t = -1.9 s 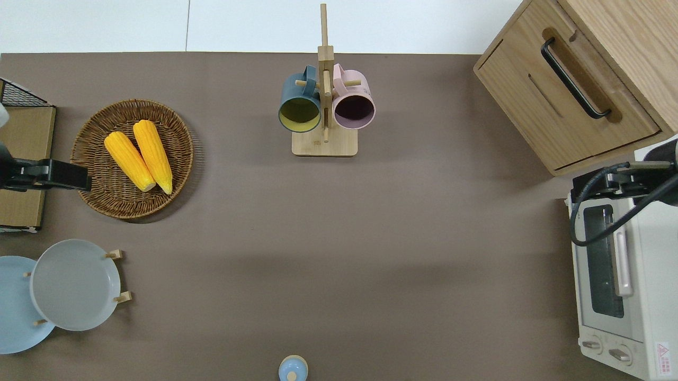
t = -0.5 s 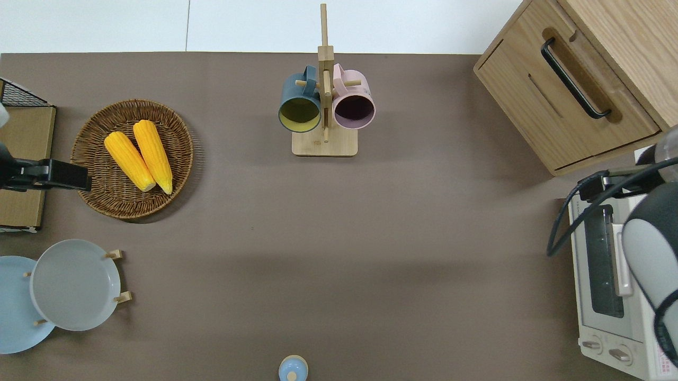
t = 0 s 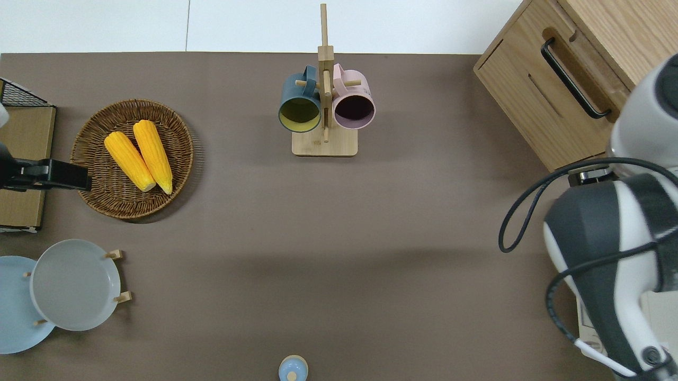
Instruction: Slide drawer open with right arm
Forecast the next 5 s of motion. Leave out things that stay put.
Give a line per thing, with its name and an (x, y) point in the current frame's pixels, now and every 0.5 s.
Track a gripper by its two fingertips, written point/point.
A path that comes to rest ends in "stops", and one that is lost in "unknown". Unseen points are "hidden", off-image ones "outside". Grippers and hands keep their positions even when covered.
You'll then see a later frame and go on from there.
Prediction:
right gripper: (614, 165)/(612, 176) (661, 123)/(657, 134) (628, 102)/(622, 111) (602, 82)/(596, 90) (580, 66)/(574, 72) (584, 66)/(578, 72) (588, 66)/(582, 73) (591, 68)/(585, 74) (590, 73)/(584, 78) (582, 79)/(577, 85) (574, 86)/(570, 91)

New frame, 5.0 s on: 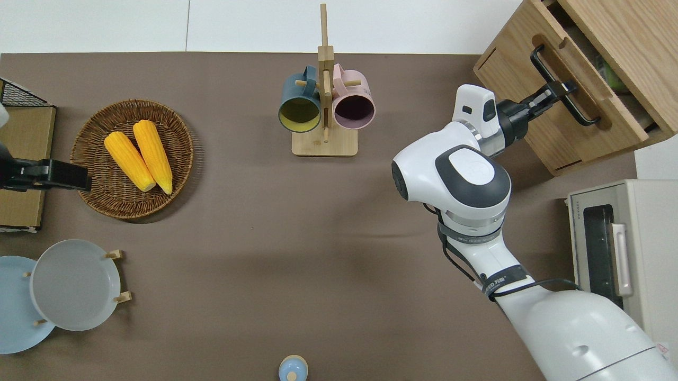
wooden drawer with black handle: (623, 58) (606, 68) (588, 79) (569, 91) (553, 99) (538, 108) (530, 112) stops
small green carton: (617, 72) (599, 83) (579, 96) (559, 109) (542, 119) (527, 129) (519, 133) stops
right gripper: (574, 86)/(570, 91) (554, 98)/(550, 103) (531, 112)/(527, 118) (508, 127)/(504, 133) (489, 138)/(486, 143) (472, 148)/(469, 153) (462, 153)/(459, 158) (461, 152)/(458, 157) (453, 146)/(450, 153) (446, 143)/(442, 150) (449, 149)/(446, 155)

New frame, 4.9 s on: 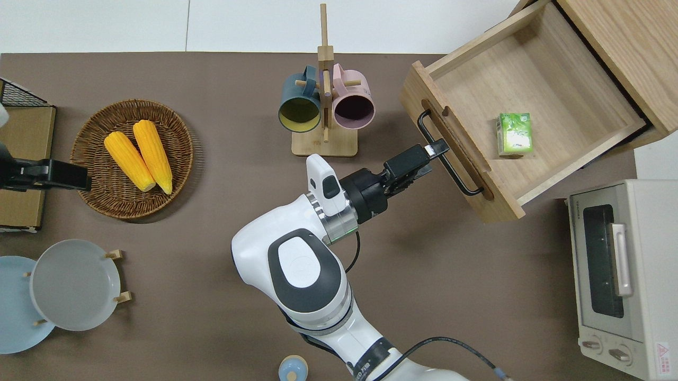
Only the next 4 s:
right gripper: (447, 145)/(444, 151) (456, 159)/(452, 165) (468, 173)/(466, 181) (482, 186)/(481, 198) (566, 183)/(566, 195) (603, 182)/(603, 195) (601, 179)/(601, 192) (592, 176)/(592, 188) (583, 172)/(583, 184)

